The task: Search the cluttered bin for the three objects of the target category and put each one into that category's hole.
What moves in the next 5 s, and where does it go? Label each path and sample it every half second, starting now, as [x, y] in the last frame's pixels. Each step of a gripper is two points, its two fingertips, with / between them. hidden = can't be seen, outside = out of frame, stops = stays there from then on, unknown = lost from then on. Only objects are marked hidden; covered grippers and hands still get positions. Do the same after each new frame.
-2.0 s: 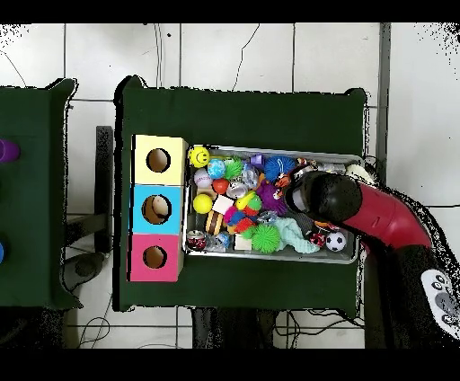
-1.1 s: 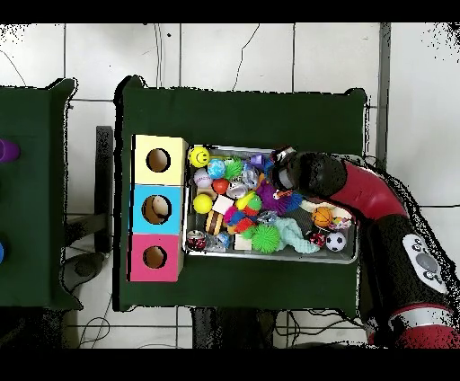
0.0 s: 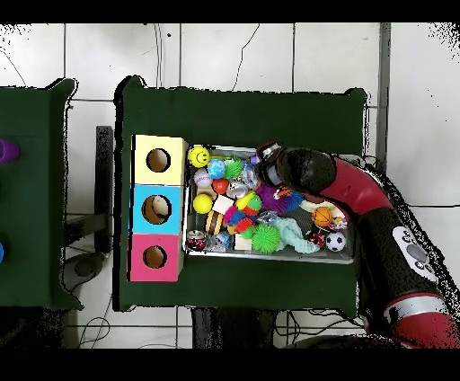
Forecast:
orange striped tiger toy: [284, 187] [284, 187] [284, 187] [284, 187] [283, 187] [281, 191] [282, 191] [282, 191] [282, 191] [283, 191] [286, 196]
gripper: [261, 152]/[268, 164] [262, 160]/[269, 172] [285, 170]/[292, 182] [308, 181]/[314, 194] [291, 179]/[298, 191] [285, 185]/[292, 196] [287, 184]/[293, 194] [289, 183]/[290, 185] [289, 183]/[290, 183] [291, 184]/[291, 185] [297, 194]/[297, 194]

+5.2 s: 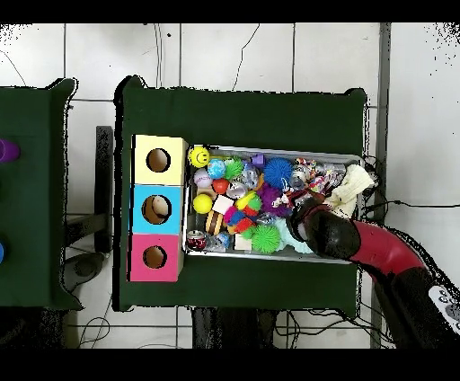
orange striped tiger toy: [287, 201] [287, 201] [276, 200] [260, 202] [253, 210] [251, 221] [241, 229] [224, 234] [209, 244] [201, 251] [194, 255]
gripper: [297, 196]/[298, 196] [298, 198]/[298, 198] [290, 196]/[290, 196] [269, 199]/[270, 200] [259, 204]/[260, 204] [262, 218]/[262, 218] [258, 231]/[259, 232] [237, 236]/[238, 236] [224, 240]/[224, 241] [215, 250]/[216, 250] [215, 253]/[215, 254]

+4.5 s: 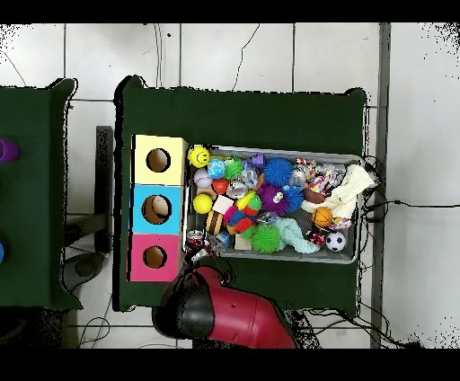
orange striped tiger toy: [201, 251] [194, 255] [185, 259] [173, 262] [174, 261] [175, 258] [174, 253] [173, 249] [172, 246] [168, 244] [163, 245]
gripper: [215, 252]/[216, 252] [213, 254]/[213, 255] [193, 259]/[194, 260] [183, 264]/[183, 265] [184, 264]/[184, 264] [184, 261]/[185, 262] [183, 255]/[183, 256] [182, 251]/[182, 251] [182, 245]/[183, 245] [178, 243]/[178, 244] [170, 244]/[171, 245]

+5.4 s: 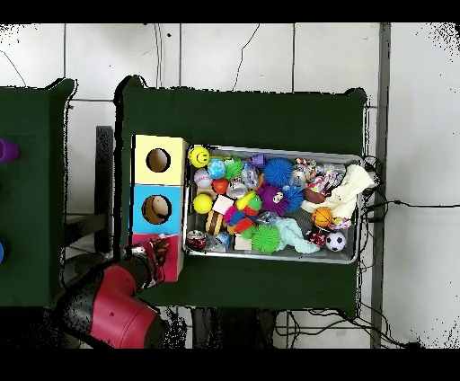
orange striped tiger toy: [161, 246] [158, 252] [156, 254] [155, 254] [156, 256] stops
gripper: [168, 245]/[168, 246] [166, 254]/[166, 255] [167, 260]/[167, 260] [165, 259]/[165, 260] [161, 247]/[166, 260] [160, 245]/[166, 258] [161, 245]/[166, 258] [178, 250]/[181, 264] [206, 254]/[207, 270] [252, 251]/[251, 266] [248, 263]/[249, 277]

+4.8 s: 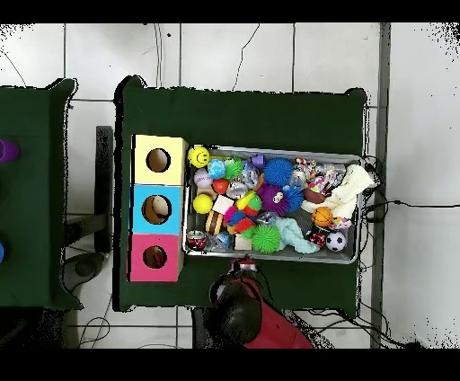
gripper: [250, 261]/[250, 275] [243, 267]/[244, 281] [242, 275]/[245, 289] [245, 278]/[247, 291] [244, 277]/[246, 290] [242, 270]/[245, 283] [243, 265]/[246, 278] [244, 262]/[247, 275] [244, 264]/[247, 277] [244, 265]/[247, 278] [245, 261]/[248, 274]

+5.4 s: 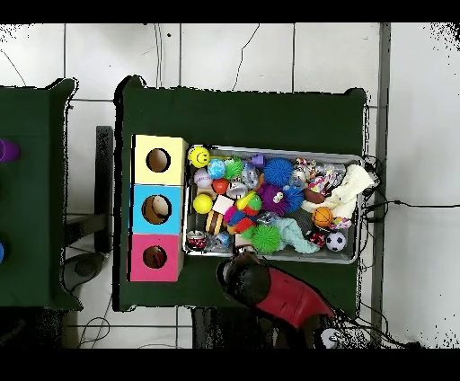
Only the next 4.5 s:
purple spiky toy: [274, 198] [274, 198] [274, 198] [274, 198] [274, 198] [275, 198] [276, 198] [280, 199] [283, 199] [285, 199]
crushed silver can: [237, 189] [237, 189] [237, 189] [237, 189] [238, 189] [240, 185] [243, 183] [249, 181] [253, 179] [254, 180]
gripper: [246, 253]/[249, 266] [244, 243]/[247, 257] [242, 227]/[245, 241] [236, 207]/[239, 220] [227, 201]/[230, 215] [229, 199]/[233, 212] [233, 193]/[237, 205] [240, 187]/[243, 199] [249, 186]/[253, 197] [247, 187]/[254, 197]

